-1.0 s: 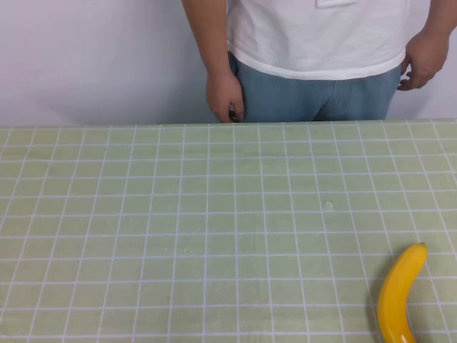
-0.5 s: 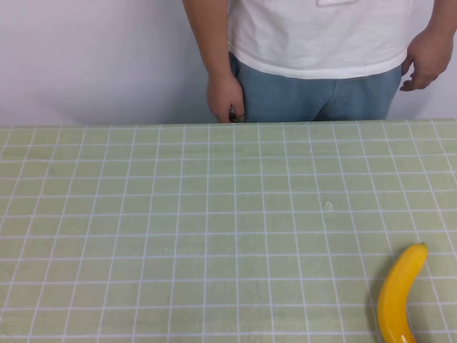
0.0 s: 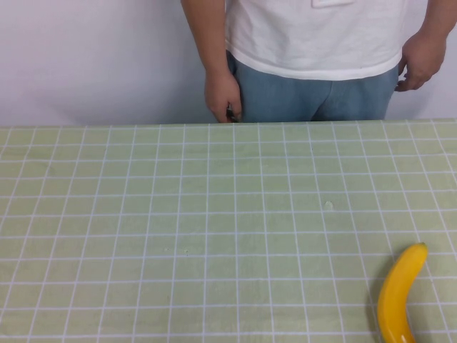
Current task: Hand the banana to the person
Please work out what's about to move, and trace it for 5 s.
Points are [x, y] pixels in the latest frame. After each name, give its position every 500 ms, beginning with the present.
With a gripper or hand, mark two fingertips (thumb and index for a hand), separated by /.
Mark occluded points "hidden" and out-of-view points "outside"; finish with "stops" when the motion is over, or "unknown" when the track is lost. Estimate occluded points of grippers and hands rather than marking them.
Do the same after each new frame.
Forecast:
yellow banana: [398, 299] [398, 299] [398, 299] [398, 299] [398, 299] [398, 299] [398, 299] [398, 299] [395, 266] [365, 164] [318, 93]
black robot gripper: outside outside outside outside outside outside [378, 331]/[420, 324] [381, 336]/[416, 328] [379, 302]/[409, 294] [343, 196]/[377, 190] [291, 124]/[328, 120]
human hand on the left: [238, 117]/[228, 123] [240, 118]/[230, 123] [241, 117]/[231, 123] [240, 118]/[231, 123] [238, 117]/[231, 123] [236, 115]/[232, 122] [234, 114]/[232, 122] [233, 113]/[232, 121] [224, 121]/[242, 146] [207, 137]/[261, 190] [215, 127]/[272, 186]

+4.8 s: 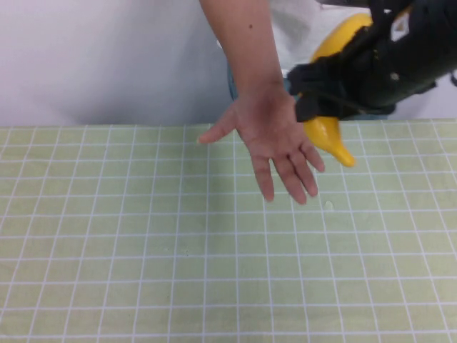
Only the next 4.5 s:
yellow banana: [329, 86] [302, 103] [277, 118] [265, 123] [261, 126] stops
black robot gripper: [301, 119]/[338, 114] [275, 133]/[312, 128] [262, 133]/[299, 129] [318, 99]/[360, 97] [386, 84]/[427, 86] outside outside outside outside outside
human hand on the left: [200, 140]/[269, 200] [239, 107]/[275, 164] [265, 86]/[279, 130] [259, 97]/[273, 110] [256, 103]/[268, 106] stops

